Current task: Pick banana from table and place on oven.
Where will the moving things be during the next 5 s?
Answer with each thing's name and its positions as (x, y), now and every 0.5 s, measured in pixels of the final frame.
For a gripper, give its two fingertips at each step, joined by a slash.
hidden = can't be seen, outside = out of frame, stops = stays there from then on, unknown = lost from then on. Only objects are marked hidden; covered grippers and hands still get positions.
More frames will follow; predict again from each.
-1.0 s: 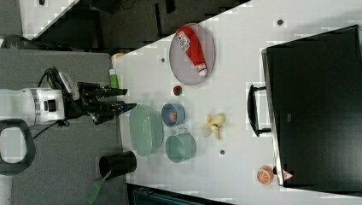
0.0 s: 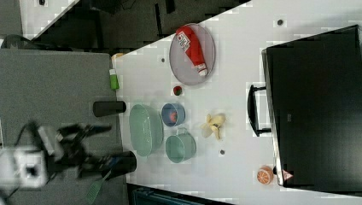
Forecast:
yellow peeled banana plush: (214, 126) (214, 126) (214, 126) (213, 125) (209, 122) (192, 115) (159, 107) (125, 98) (202, 111) (280, 124) (293, 119)
black robot gripper: (111, 127)/(123, 158) (158, 120)/(169, 144) (193, 112)/(206, 131) (204, 116)/(218, 136) (206, 117)/(217, 129) (191, 113)/(200, 118) (160, 105)/(169, 109) (128, 97)/(138, 101) (200, 109)/(209, 118) (273, 121)/(283, 135) (289, 118)/(304, 132)

